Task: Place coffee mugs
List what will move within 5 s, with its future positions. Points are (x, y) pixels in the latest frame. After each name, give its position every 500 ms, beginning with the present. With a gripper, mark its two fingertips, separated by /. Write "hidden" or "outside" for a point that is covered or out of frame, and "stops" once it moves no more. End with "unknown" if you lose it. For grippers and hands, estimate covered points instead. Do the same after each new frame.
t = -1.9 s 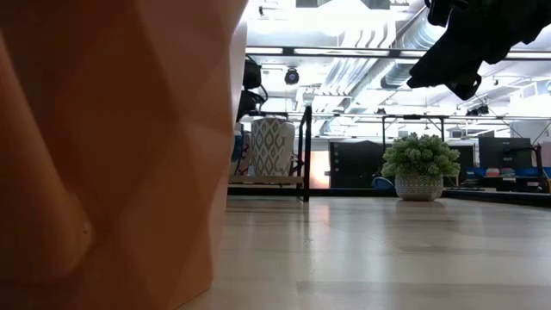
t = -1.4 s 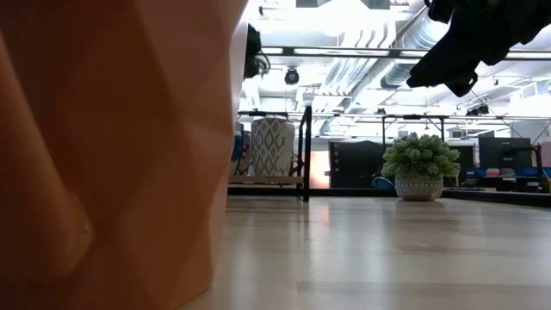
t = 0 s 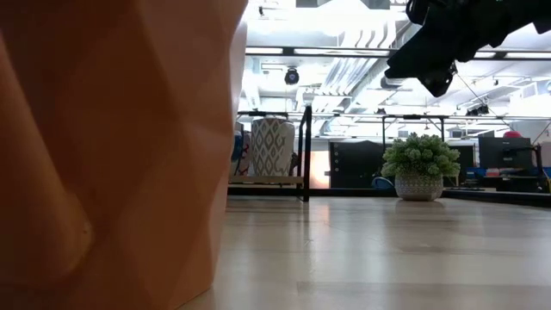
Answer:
robot's left gripper: outside (172, 45)/(167, 36) outside outside outside outside outside stops
robot's right gripper: (386, 67)/(385, 74) (378, 50)/(376, 57) (367, 17)/(365, 23) (368, 17)/(365, 25) outside outside outside outside outside outside outside

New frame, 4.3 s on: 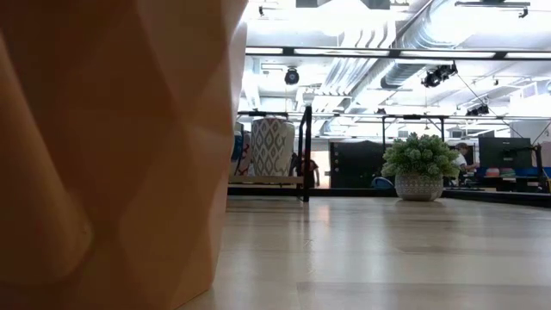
yellow and white mug: hidden hidden hidden (329, 133) (319, 125) (321, 157) (318, 165) (315, 166) stops
robot's right gripper: outside outside (546, 179)/(546, 179) (358, 169)/(358, 169) (328, 140)/(328, 140) (349, 177)/(349, 177) (340, 175)/(340, 175) (339, 175)/(339, 175) (331, 167)/(339, 168) (324, 115)/(333, 119) (314, 86)/(318, 93)

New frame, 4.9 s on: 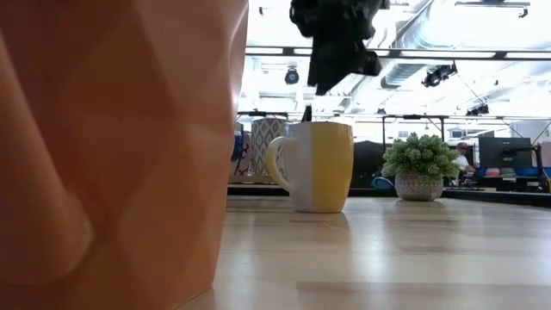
yellow and white mug: (314, 167) (314, 167) (314, 167) (314, 167) (320, 163) (328, 145) (346, 137) (351, 157) (348, 165) (341, 167) (338, 167)
robot's right gripper: (311, 89)/(317, 95) (317, 93)/(318, 98) (318, 125)/(319, 128) (319, 147)/(319, 149) (319, 166)/(319, 166) (304, 149)/(304, 149) (324, 135)/(324, 135) (316, 144)/(316, 144) (318, 163)/(318, 163) (308, 161)/(320, 163) (304, 116)/(318, 123)

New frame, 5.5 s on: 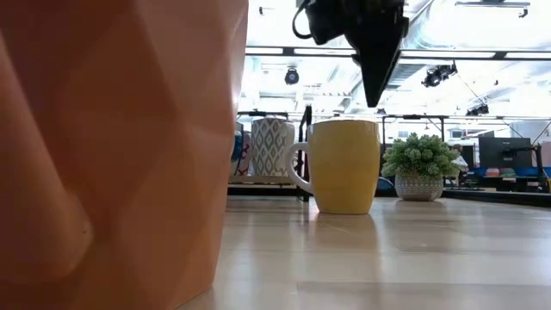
yellow and white mug: (338, 167) (338, 167) (338, 167) (338, 167) (338, 167) (340, 167) (343, 167) (334, 165) (322, 164) (315, 165) (313, 166)
robot's right gripper: (369, 104)/(371, 107) (357, 99)/(354, 104) (354, 95)/(351, 101) (359, 128)/(356, 130) (358, 139)/(354, 141) (353, 165)/(349, 165) (341, 166)/(341, 166) (288, 152)/(288, 152) (291, 157)/(291, 157) (290, 158)/(290, 158) (275, 153)/(284, 156)

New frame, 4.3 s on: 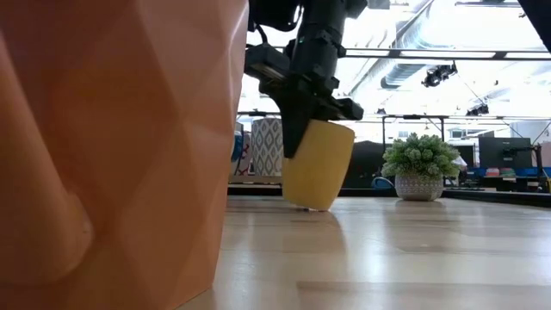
yellow and white mug: (316, 164) (314, 165) (311, 166) (309, 167) (309, 167) (309, 167) (309, 167) (306, 157) (302, 144) (299, 132) (300, 135)
robot's right gripper: (290, 158)/(290, 158) (280, 156)/(286, 158) (282, 128)/(291, 132) (305, 104)/(312, 106) (354, 105)/(355, 106) (324, 100)/(324, 104) (332, 120)/(327, 121) (329, 155)/(324, 154) (326, 172)/(327, 171) (279, 131)/(279, 132) (277, 134)/(277, 134)

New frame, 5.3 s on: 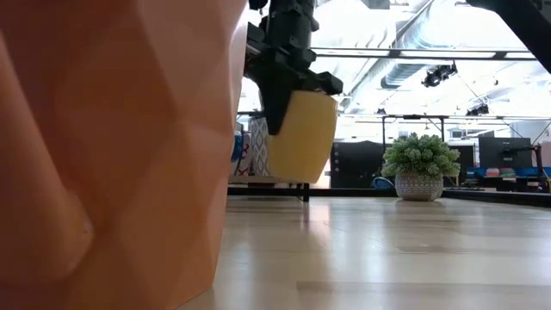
yellow and white mug: (300, 136) (322, 135) (325, 152) (316, 156) (308, 161) stops
robot's right gripper: (277, 134)/(277, 134) (298, 130)/(298, 130) (304, 154)/(304, 154) (290, 161)/(290, 161) (274, 158)/(278, 159) (280, 133)/(293, 137) (311, 87)/(319, 91) (307, 62)/(313, 64) outside (386, 18)/(389, 27) outside/(382, 10)

